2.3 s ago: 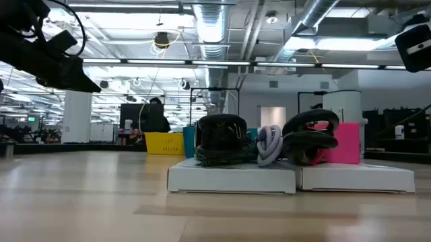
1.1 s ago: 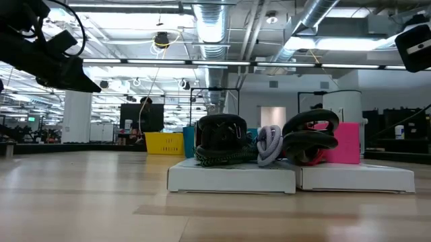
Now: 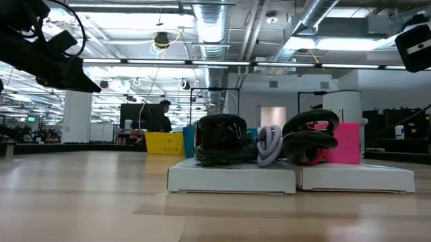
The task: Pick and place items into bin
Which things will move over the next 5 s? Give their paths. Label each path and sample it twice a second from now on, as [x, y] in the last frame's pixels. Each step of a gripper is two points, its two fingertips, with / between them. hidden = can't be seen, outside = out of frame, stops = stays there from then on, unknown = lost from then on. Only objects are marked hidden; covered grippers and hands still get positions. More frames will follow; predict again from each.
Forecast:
robot's left gripper: [93, 91]/[100, 91] [93, 91]/[100, 91] [93, 91]/[100, 91] [91, 92]/[101, 86] [113, 78]/[113, 68] [121, 30]/[115, 15] [133, 17]/[124, 3] [133, 15]/[128, 3] [134, 21]/[129, 9] stops

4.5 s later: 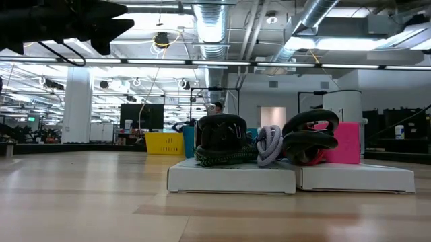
robot's right gripper: outside outside [347, 38]/[346, 38] [349, 77]/[348, 78] [333, 95]/[331, 100] [338, 113]/[329, 123] [357, 153]/[344, 159] [381, 168]/[365, 176] [373, 162]/[354, 171] [367, 153]/[345, 163] [356, 137]/[330, 146]

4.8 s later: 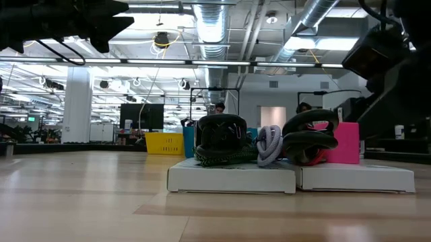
pink block: [337, 143] [338, 143] [338, 143] [338, 143] [338, 143] [337, 143] [335, 143] [335, 142] [334, 142] [330, 126] [323, 88]
robot's left gripper: [135, 20]/[130, 9] [135, 21]/[130, 10] [135, 21]/[130, 10] [135, 23]/[132, 12] [135, 26]/[132, 16] stops
robot's right gripper: [355, 132]/[330, 143] [360, 134]/[332, 144] [365, 132]/[338, 146] [380, 131]/[347, 144] [371, 115]/[338, 130] [366, 147]/[335, 153] [355, 149]/[324, 153] [349, 149]/[320, 152] [343, 149]/[324, 152] [343, 149]/[324, 151] [332, 93]/[315, 102]

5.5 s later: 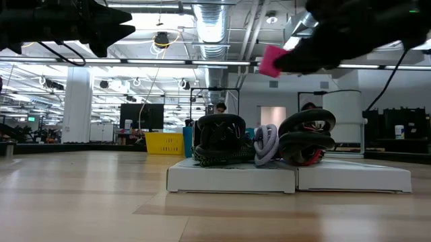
pink block: [275, 62] [236, 54] [227, 100] [238, 115] [236, 116] hidden hidden hidden hidden hidden hidden
robot's left gripper: [136, 29]/[133, 19] [136, 31]/[134, 22] [136, 32]/[134, 23] [136, 33]/[134, 23] [136, 33]/[134, 23] [136, 33]/[134, 23] [136, 34]/[134, 25] [136, 41]/[134, 32] [148, 40]/[144, 28] [170, 80]/[169, 71] [183, 85]/[175, 69]
robot's right gripper: [269, 63]/[265, 66] [231, 60]/[234, 62] [223, 103]/[227, 104] [235, 117]/[239, 117] [230, 117]/[235, 117] [226, 116]/[233, 117] [221, 103]/[226, 105] [285, 73]/[279, 86] [315, 74]/[311, 81] [311, 75]/[311, 72] [325, 84]/[326, 78]

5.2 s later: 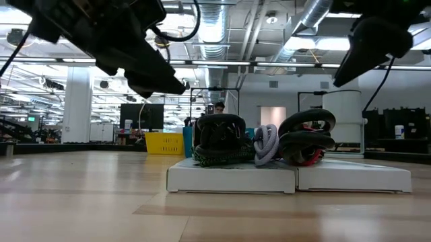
robot's left gripper: [184, 93]/[175, 81] [177, 92]/[169, 81] [175, 92]/[166, 81] [187, 101]/[182, 93] [192, 107]/[188, 100] [194, 107]/[191, 99] [199, 99]/[197, 91] [196, 96]/[197, 87] [199, 105]/[202, 99] [202, 99]/[206, 93] [204, 106]/[208, 101]
robot's right gripper: [336, 86]/[337, 79] [348, 77]/[346, 73] [339, 68]/[341, 64] stops

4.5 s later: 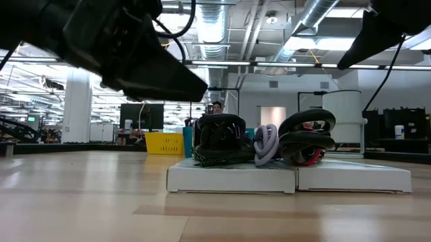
robot's left gripper: [202, 99]/[206, 93] [204, 106]/[208, 101] [204, 111]/[208, 106] [205, 113]/[208, 109] [204, 116]/[208, 112] [205, 123]/[208, 119] [208, 131]/[209, 128] [209, 133]/[210, 129] stops

